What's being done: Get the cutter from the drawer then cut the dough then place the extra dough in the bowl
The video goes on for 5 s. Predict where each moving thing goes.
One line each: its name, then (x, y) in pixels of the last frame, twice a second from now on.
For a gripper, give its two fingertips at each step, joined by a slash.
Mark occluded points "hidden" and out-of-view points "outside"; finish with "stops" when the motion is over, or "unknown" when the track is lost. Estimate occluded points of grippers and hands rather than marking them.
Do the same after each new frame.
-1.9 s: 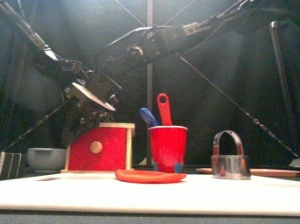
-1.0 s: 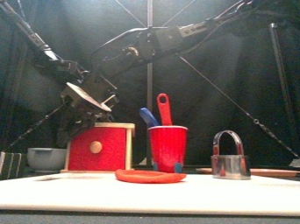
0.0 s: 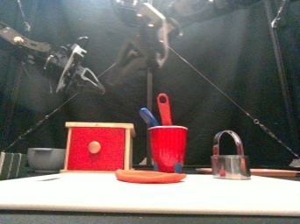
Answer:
metal round cutter with handle: (231, 159) (231, 159) (231, 159) (231, 159) (231, 159) (231, 159) (216, 154) (182, 147) (159, 143) (155, 145) (150, 147)
left gripper: (105, 91)/(103, 93) (99, 79)/(98, 82) (98, 80)/(96, 83) (97, 82)/(95, 85) (98, 84)/(96, 87) (99, 86)/(97, 89) (98, 87)/(97, 90) (97, 88)/(95, 91) (95, 89)/(93, 93) (94, 90)/(92, 94) (94, 91)/(91, 95)
right gripper: (109, 85)/(106, 82) (172, 98)/(169, 95) (212, 116)/(208, 113) (244, 131)/(239, 129) (243, 138)/(235, 138) (241, 145)/(232, 147) (226, 146)/(223, 145) (193, 137)/(190, 135) (171, 133)/(168, 130) (167, 135)/(164, 132) (162, 137)/(159, 134)

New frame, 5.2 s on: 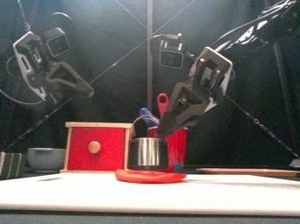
left gripper: (93, 92)/(91, 95) (93, 90)/(92, 96) (93, 89)/(92, 96) (93, 84)/(96, 98) (94, 76)/(104, 101) (117, 97)/(118, 117) (133, 118)/(126, 131) (140, 127)/(130, 137) (141, 130)/(131, 138) (141, 132)/(133, 140) (140, 135)/(133, 140)
right gripper: (160, 137)/(157, 135) (170, 120)/(165, 124) (179, 103)/(173, 112) (192, 94)/(184, 107) (207, 90)/(198, 106) (191, 118)/(187, 121) (176, 130)/(172, 129) (168, 132)/(163, 132) (164, 134)/(160, 135) (163, 139)/(158, 139) (162, 141)/(158, 140)

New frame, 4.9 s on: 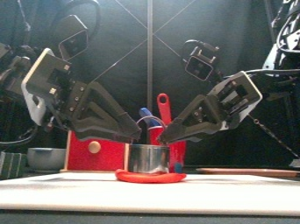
metal round cutter with handle: (149, 151) (147, 149) (146, 147) (146, 147) (146, 148) (147, 150) (147, 152) (148, 153) (148, 155) stops
left gripper: (140, 135)/(133, 141) (138, 134)/(133, 139) (135, 134)/(132, 137) (134, 134)/(132, 137) (134, 136)/(131, 139) (133, 139)/(131, 142) (133, 142)/(131, 145) (133, 143)/(131, 147) (134, 146)/(131, 150) (134, 148)/(131, 152) (134, 150)/(131, 153)
right gripper: (162, 141)/(158, 140) (161, 139)/(157, 138) (159, 138)/(156, 137) (159, 138)/(156, 137) (159, 139)/(156, 137) (160, 140)/(157, 138) (160, 142)/(158, 140) (161, 144)/(158, 142) (161, 147)/(158, 145) (161, 149)/(158, 147) (161, 150)/(157, 148)

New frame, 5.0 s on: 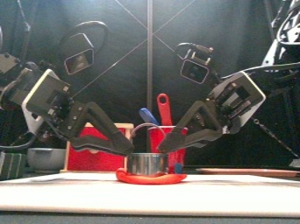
left gripper: (134, 150)/(131, 153) (134, 150)/(131, 153) (135, 149)/(131, 153) (139, 148)/(133, 153) (138, 147)/(133, 152) (134, 138)/(131, 144) (125, 139)/(122, 143) (125, 152)/(123, 156) (128, 162)/(125, 165) (128, 164)/(125, 167) (127, 166)/(125, 169)
right gripper: (161, 150)/(157, 148) (161, 151)/(157, 150) (161, 152)/(157, 150) (160, 151)/(156, 149) (161, 150)/(157, 149) (161, 150)/(156, 149) (158, 148)/(154, 148) (155, 147)/(151, 147) (153, 146)/(148, 146) (151, 144)/(147, 144) (150, 141)/(146, 140)

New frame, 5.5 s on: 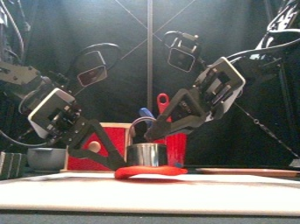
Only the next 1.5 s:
metal round cutter with handle: (147, 149) (156, 129) (187, 142) (205, 154)
left gripper: (127, 169)/(124, 172) (127, 167)/(124, 171) (134, 156)/(131, 160) (140, 149)/(135, 156)
right gripper: (148, 138)/(145, 137) (158, 117)/(155, 116) (186, 131)/(182, 130) (202, 139)/(196, 140)

